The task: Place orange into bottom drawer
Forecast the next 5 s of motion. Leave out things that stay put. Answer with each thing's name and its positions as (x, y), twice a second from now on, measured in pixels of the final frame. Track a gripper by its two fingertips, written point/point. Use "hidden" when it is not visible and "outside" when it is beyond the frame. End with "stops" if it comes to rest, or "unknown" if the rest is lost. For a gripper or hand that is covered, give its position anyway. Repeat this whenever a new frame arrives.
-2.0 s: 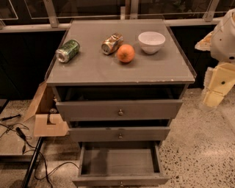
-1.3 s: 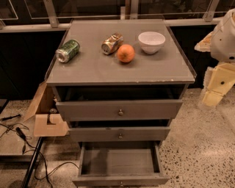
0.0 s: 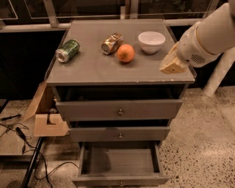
robot gripper: (162, 71)/(161, 66) (144, 58)/(145, 53) (136, 54)/(137, 50) (133, 57)/(135, 49) (128, 62)/(134, 43) (125, 67)/(134, 39) (124, 70)/(136, 39) (122, 68)/(133, 40) (120, 65)/(131, 39) (119, 63)/(130, 38) (119, 63)/(128, 42)

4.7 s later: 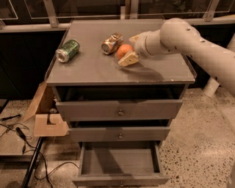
orange: (125, 53) (125, 53) (125, 53) (125, 54) (129, 56) (139, 62) (144, 68) (145, 82) (145, 112) (141, 133) (139, 142)
robot gripper: (119, 64)/(130, 39) (120, 63)/(128, 44) (120, 63)/(127, 45) (120, 64)/(128, 46) (124, 67)/(131, 46) (135, 74)/(141, 51) (139, 81)/(145, 56) (140, 95)/(145, 70) (140, 126)/(145, 100) (136, 145)/(141, 122) (135, 153)/(138, 132)

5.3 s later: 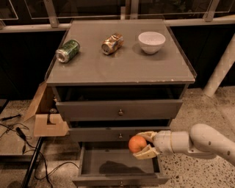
orange: (138, 144) (133, 151) (131, 155) (130, 157) (129, 158) (126, 158) (125, 158) (124, 157) (123, 157) stops
robot gripper: (134, 155)/(137, 134) (130, 161)/(133, 142) (129, 164)/(130, 146) (127, 166)/(129, 149) (126, 166)/(128, 149) (124, 167)/(126, 150) (123, 166)/(126, 150) (122, 165)/(125, 150) (120, 164)/(123, 149) stops

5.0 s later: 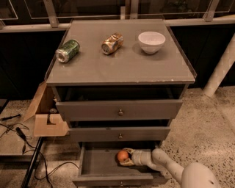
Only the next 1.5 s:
robot gripper: (120, 163)/(123, 149) (120, 167)/(126, 145) (121, 171)/(129, 143) (122, 171)/(130, 143)

